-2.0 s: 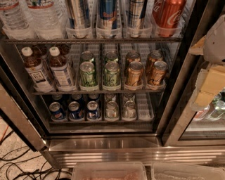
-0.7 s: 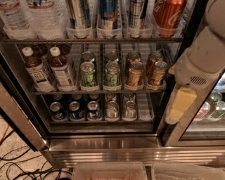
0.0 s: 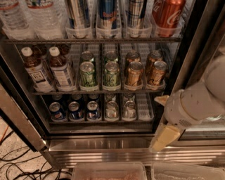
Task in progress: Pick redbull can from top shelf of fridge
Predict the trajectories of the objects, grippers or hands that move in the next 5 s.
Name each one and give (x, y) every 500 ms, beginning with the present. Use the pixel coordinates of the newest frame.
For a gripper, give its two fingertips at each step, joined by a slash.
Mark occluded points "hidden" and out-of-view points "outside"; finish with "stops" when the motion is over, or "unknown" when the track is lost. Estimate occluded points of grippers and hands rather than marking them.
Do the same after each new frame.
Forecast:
robot gripper with yellow fingers: (152, 150)/(155, 99) (137, 140)/(146, 92) (129, 131)/(140, 81) (115, 138)/(131, 83) (109, 136)/(129, 81) (98, 131)/(129, 80) (95, 125)/(133, 80) (104, 124)/(145, 82) (114, 120)/(157, 79) (124, 115)/(168, 72) (135, 110)/(179, 65)

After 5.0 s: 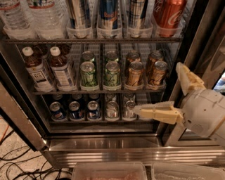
robot gripper with yellow fingers: (135, 110)/(179, 65) (142, 105)/(184, 60) (149, 99)/(189, 55) (152, 94)/(192, 49) (149, 89)/(191, 42) (145, 84)/(187, 38) (144, 82)/(187, 39) (138, 76)/(189, 35) (137, 71)/(188, 33) (139, 68)/(186, 31) (140, 64)/(184, 29)

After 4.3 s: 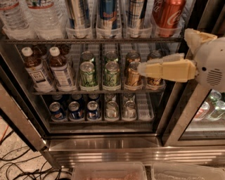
robot gripper with yellow fingers: (139, 69)/(187, 32) (140, 65)/(185, 30) (141, 61)/(183, 28) (138, 57)/(179, 25) (128, 52)/(173, 21) (124, 48)/(170, 20) (129, 42)/(161, 23) (138, 35)/(149, 26) (139, 33)/(146, 27) (135, 34)/(148, 25) (131, 35)/(150, 24)

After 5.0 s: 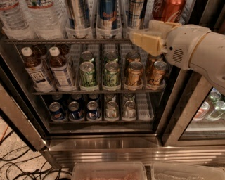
silver and blue Red Bull can: (136, 16) (136, 16) (136, 16) (136, 16) (136, 16) (136, 16) (136, 16) (136, 16) (137, 14) (138, 10) (139, 9)
robot gripper with yellow fingers: (131, 35)/(150, 24) (130, 31)/(150, 19) (128, 27)/(150, 14) (127, 25)/(150, 12) (126, 25)/(148, 12) (126, 25)/(146, 13) (126, 25)/(146, 13) (126, 24)/(145, 14) (127, 21)/(146, 12) (127, 18)/(147, 8) (128, 17)/(148, 7)

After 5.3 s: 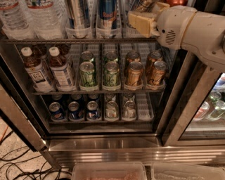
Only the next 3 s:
silver and blue Red Bull can: (140, 9) (141, 13) (141, 16) (145, 27) (149, 38) (145, 43) (142, 48)
robot gripper with yellow fingers: (129, 17)/(149, 7) (127, 22)/(149, 10) (125, 26)/(149, 13) (130, 39)/(154, 25) (135, 52)/(159, 36) (132, 57)/(155, 40) (129, 62)/(151, 45)

